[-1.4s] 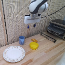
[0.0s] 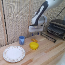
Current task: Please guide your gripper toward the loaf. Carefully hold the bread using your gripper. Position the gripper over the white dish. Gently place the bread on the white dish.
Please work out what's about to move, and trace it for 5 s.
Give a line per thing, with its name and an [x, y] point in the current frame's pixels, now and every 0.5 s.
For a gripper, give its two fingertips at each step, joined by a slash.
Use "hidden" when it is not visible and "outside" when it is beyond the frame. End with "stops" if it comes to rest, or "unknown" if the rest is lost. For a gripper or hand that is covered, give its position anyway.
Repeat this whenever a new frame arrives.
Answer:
golden bread loaf: [34, 40] [34, 40] [34, 40] [34, 40] [34, 39] [32, 36] [28, 32] [24, 30] [18, 35] [14, 44] [15, 50]
gripper: [38, 35]/[33, 35] [37, 38]/[32, 38] [37, 39]/[32, 40] [37, 40]/[33, 41] [36, 40]/[33, 40] [36, 33]/[32, 34] [32, 29]/[28, 29] [25, 30]/[21, 31] [19, 35]/[15, 35] [15, 44]/[10, 45] [17, 52]/[12, 53]

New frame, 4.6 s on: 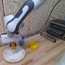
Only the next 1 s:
golden bread loaf: [13, 46] [15, 51] [16, 53]
gripper: [15, 46]/[10, 47] [17, 53]/[13, 54] [18, 53]/[13, 54]

